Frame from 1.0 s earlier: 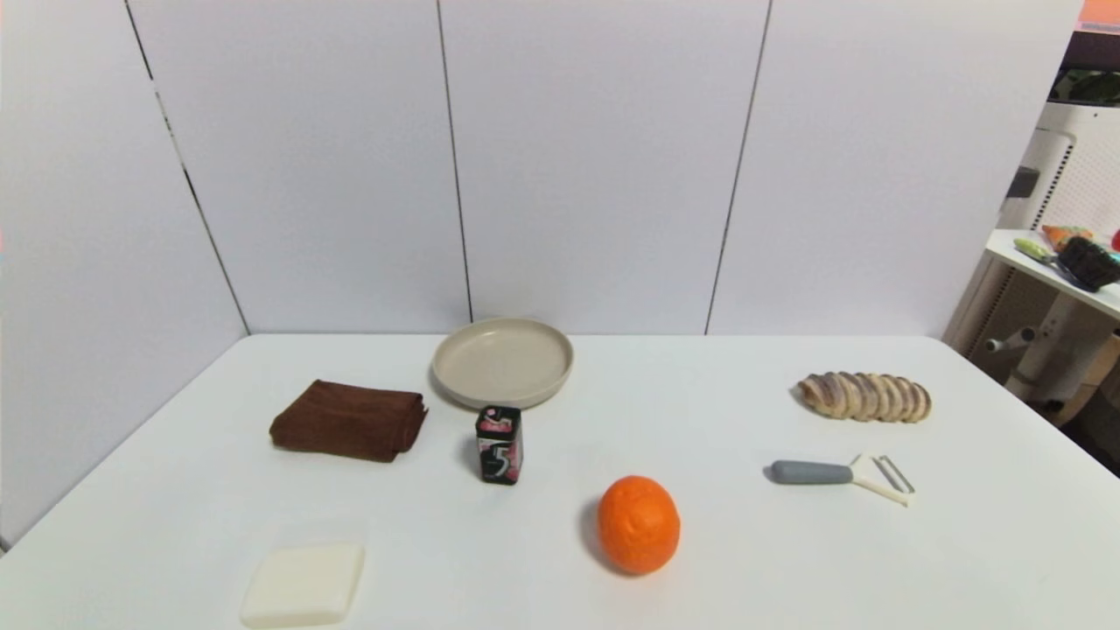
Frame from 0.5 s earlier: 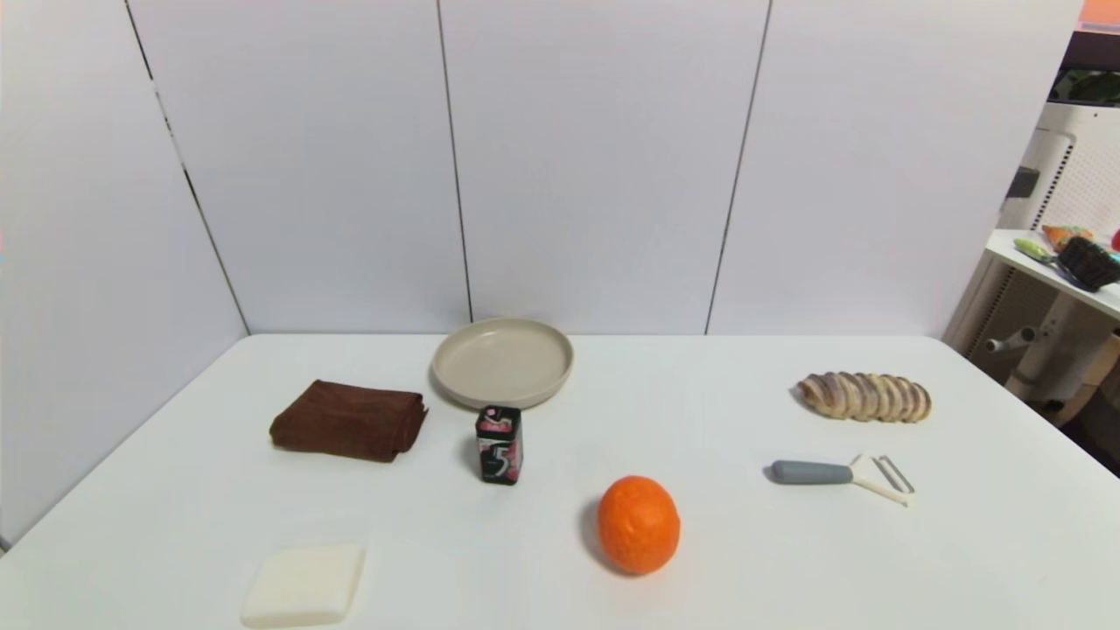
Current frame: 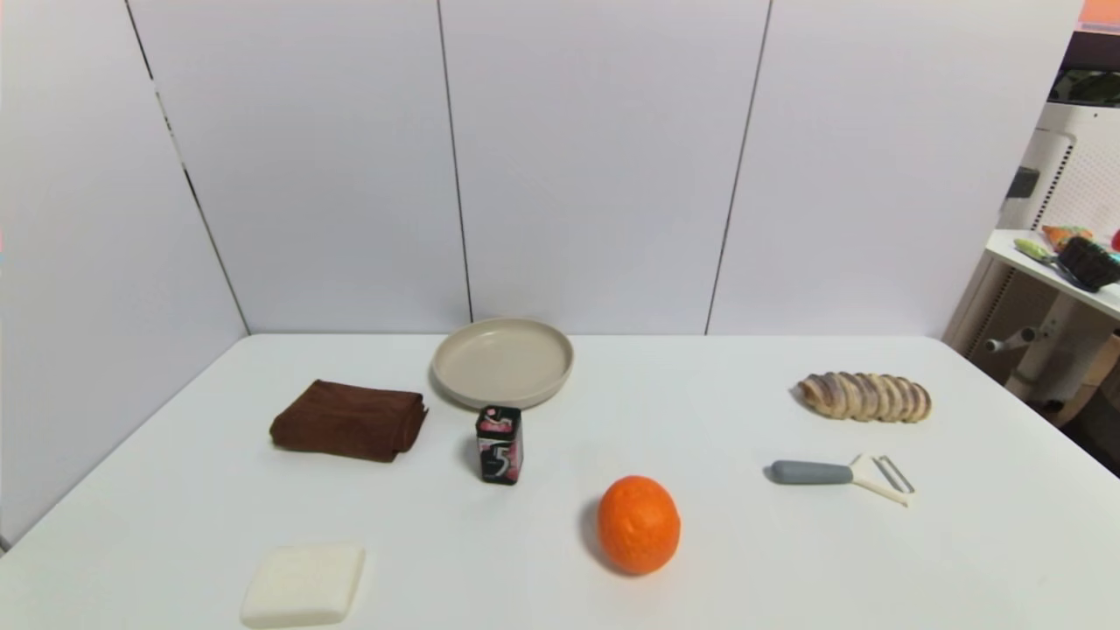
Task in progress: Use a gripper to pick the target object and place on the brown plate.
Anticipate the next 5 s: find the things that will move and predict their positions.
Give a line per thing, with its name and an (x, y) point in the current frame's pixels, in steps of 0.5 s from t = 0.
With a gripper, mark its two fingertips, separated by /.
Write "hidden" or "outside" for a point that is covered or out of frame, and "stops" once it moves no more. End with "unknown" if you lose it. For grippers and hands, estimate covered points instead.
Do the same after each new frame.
brown folded cloth: (348, 420) (348, 420) (348, 420) (348, 420) (348, 420) (348, 421) (348, 422) (350, 426) (350, 391) (406, 337) (481, 312)
robot's left gripper: outside outside/(80, 452) (149, 247)/(224, 319) (306, 317)/(307, 389) (345, 365)/(330, 430) (357, 383)/(342, 444) (363, 391)/(351, 447) (361, 414)/(355, 443) (356, 401)/(355, 412) (414, 325)/(416, 335) (492, 302)/(496, 311)

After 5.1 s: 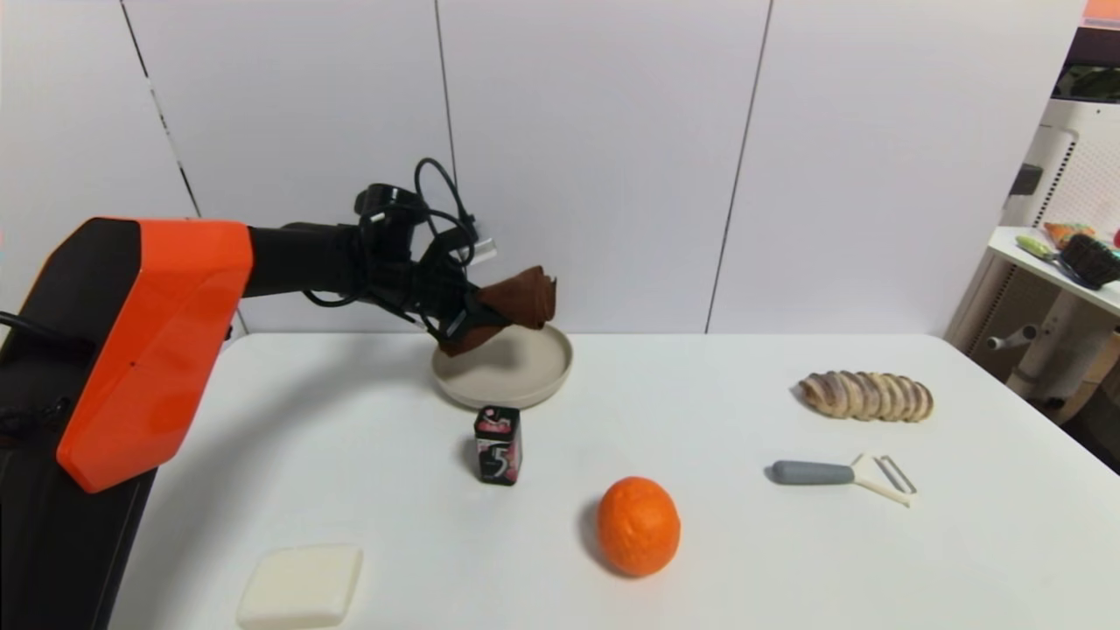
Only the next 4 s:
brown folded cloth: (499, 310) (499, 331) (506, 346) (513, 361) stops
robot's left gripper: (502, 305)/(506, 314) (501, 311)/(512, 337) (496, 305)/(512, 344) (442, 328)/(463, 375) (292, 425)/(335, 502) (97, 492)/(192, 570) outside outside outside

